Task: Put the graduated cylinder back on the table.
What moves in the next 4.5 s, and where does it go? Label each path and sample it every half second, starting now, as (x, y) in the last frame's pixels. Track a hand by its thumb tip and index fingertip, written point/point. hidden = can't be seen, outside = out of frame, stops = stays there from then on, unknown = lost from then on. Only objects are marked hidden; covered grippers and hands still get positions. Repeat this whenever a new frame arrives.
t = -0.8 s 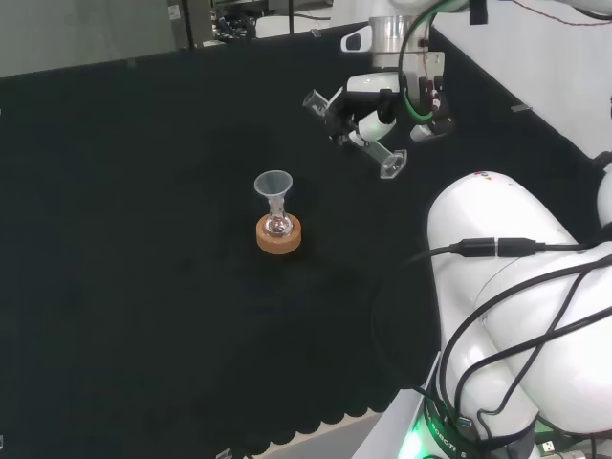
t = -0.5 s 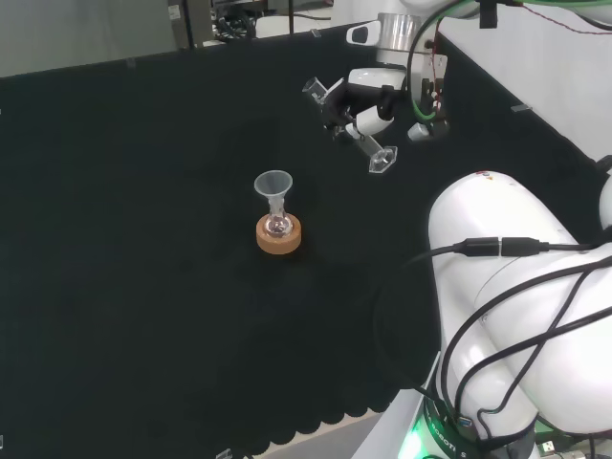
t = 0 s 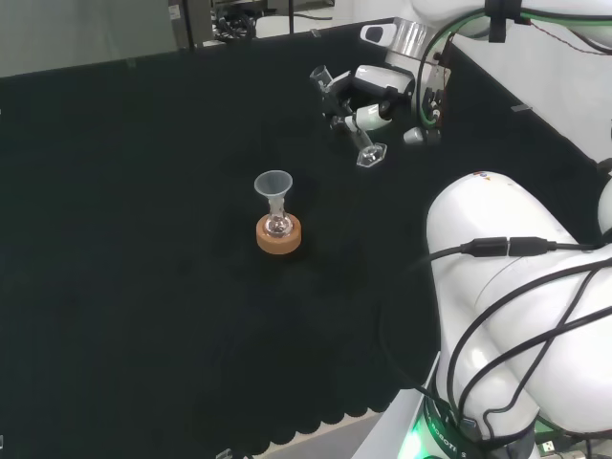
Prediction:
glass graduated cylinder: (348, 118) (334, 114) (329, 117) (325, 119) stops
robot hand: (335, 123)/(328, 97) (320, 118)/(318, 94) (316, 120)/(314, 98) (312, 122)/(311, 102) (311, 123)/(309, 103) (310, 126)/(304, 105) (312, 129)/(304, 102) (316, 127)/(310, 89) (322, 120)/(320, 77) (344, 98)/(350, 49)

